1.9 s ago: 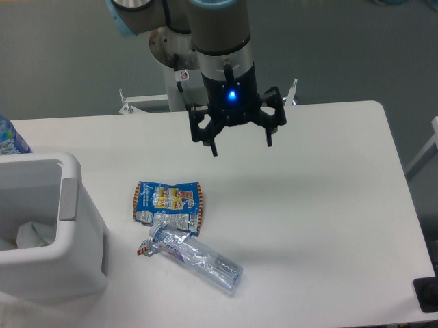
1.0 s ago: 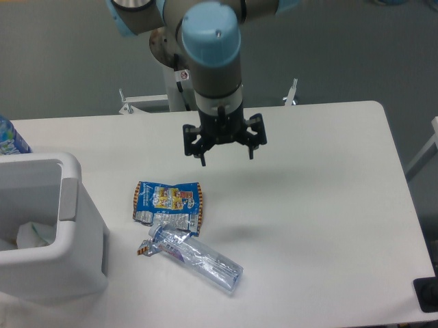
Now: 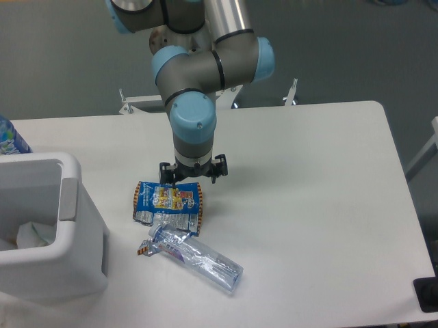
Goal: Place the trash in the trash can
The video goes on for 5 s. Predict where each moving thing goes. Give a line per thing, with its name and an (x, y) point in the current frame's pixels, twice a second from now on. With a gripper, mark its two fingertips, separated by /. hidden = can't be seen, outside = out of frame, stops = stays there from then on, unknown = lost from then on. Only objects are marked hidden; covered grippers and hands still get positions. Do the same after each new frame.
blue snack wrapper: (168, 212) (168, 212) (168, 212) (168, 212) (167, 212) (166, 213) (164, 212) (171, 211) (185, 215) (188, 226) (141, 203)
clear plastic bottle: (196, 258) (196, 258) (196, 258) (196, 258) (196, 258) (196, 258) (196, 259) (189, 270) (186, 275) stops
gripper: (212, 179)/(176, 185) (211, 186)/(177, 193) (209, 187)/(176, 193) (209, 188)/(175, 195) (202, 192)/(180, 196) (198, 192)/(183, 195) (192, 192)/(189, 193) (194, 188)/(192, 188) (201, 179)/(200, 179) (211, 177)/(209, 177) (185, 153)/(183, 153)

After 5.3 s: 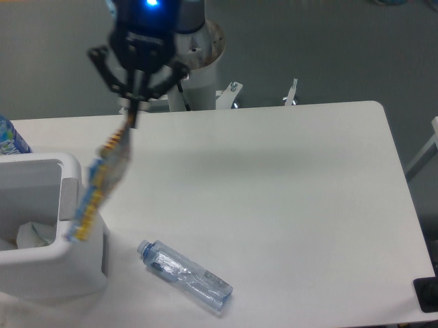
blue snack wrapper: (102, 181) (18, 150) (26, 191) (35, 232) stops
gripper: (136, 125)/(133, 125) (37, 118)/(34, 117) (27, 149)/(19, 146) (59, 159)/(2, 137) (172, 181)/(120, 184) (244, 205)/(207, 223) (247, 236)/(214, 257) (239, 274)/(205, 295) (242, 278)/(210, 301) (247, 280)/(220, 310) (231, 281)/(204, 310)

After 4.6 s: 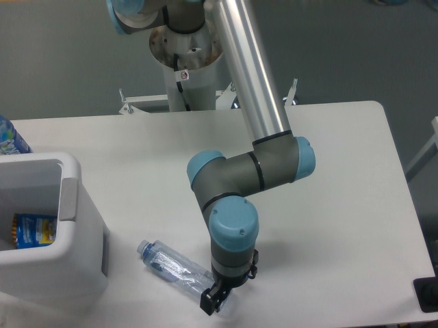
clear plastic bottle: (186, 275) (186, 275) (186, 274) (185, 273) (186, 267) (186, 262) (187, 255) (193, 245) (177, 229) (150, 211) (119, 201)
gripper: (245, 279)/(219, 309) (230, 281)/(203, 311) (232, 282)/(205, 311) (230, 284)/(210, 307) (228, 285)/(209, 304) (225, 284)/(208, 301) (224, 277)/(207, 295) (235, 266)/(213, 283) (232, 248)/(200, 263) (179, 230)/(141, 242) (164, 220)/(122, 231)

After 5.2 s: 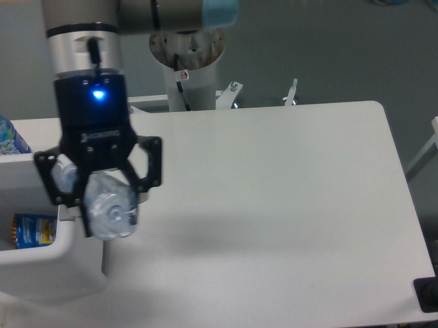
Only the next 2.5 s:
clear plastic bottle: (100, 200) (27, 219) (17, 222) (38, 210) (52, 203) (56, 202)
gripper: (135, 222)/(91, 232) (51, 246)/(4, 253) (36, 254)/outside (50, 240)/outside (159, 227)/(102, 242) (236, 165)/(188, 170)

